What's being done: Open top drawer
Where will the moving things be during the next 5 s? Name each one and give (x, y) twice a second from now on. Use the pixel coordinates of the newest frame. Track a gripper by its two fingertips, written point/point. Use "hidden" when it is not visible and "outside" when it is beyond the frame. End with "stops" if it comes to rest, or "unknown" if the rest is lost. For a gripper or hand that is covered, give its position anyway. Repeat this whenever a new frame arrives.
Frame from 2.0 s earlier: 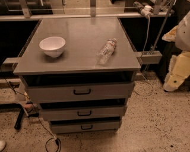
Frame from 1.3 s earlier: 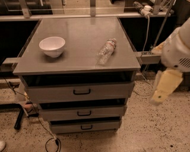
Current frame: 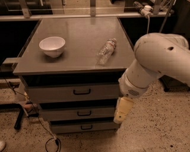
grey top drawer with black handle: (81, 76) (81, 76) (81, 76) (81, 76) (81, 76) (81, 76) (81, 76) (81, 76) (81, 77) (80, 80) (80, 81)
robot gripper with yellow fingers: (117, 122)/(119, 80) (109, 117)/(112, 81) (104, 114)/(109, 81) (102, 112)/(107, 81) (101, 110)/(107, 80) (101, 110)/(107, 81) (101, 110)/(106, 82) (101, 105)/(105, 86) (102, 98)/(104, 89) (103, 95)/(104, 91) (103, 95)/(104, 91)

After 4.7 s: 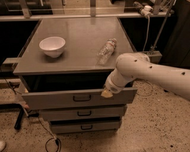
grey top drawer with black handle: (80, 80) (80, 81) (80, 82) (80, 83) (80, 85) (81, 87) (81, 88) (81, 89) (80, 93) (80, 95) (80, 95)
robot gripper with yellow fingers: (103, 95)/(104, 91) (103, 96)/(104, 92) (103, 97)/(104, 93) (103, 99)/(104, 94) (104, 101)/(105, 97) (105, 103)/(106, 99) (105, 104)/(106, 100) (105, 106)/(106, 102) (106, 111)/(107, 106) (106, 113)/(107, 109) (106, 114)/(107, 110)

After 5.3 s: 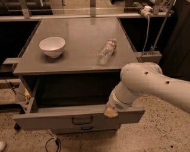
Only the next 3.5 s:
grey top drawer with black handle: (80, 96) (80, 97) (80, 100) (80, 102) (80, 105) (80, 108) (81, 110) (81, 112)
robot gripper with yellow fingers: (106, 115)/(107, 110) (106, 117)/(107, 113) (106, 121)/(107, 116) (107, 123)/(108, 119) (108, 126)/(109, 122) (110, 129)/(110, 125) (111, 132)/(112, 127) (115, 142)/(115, 137)

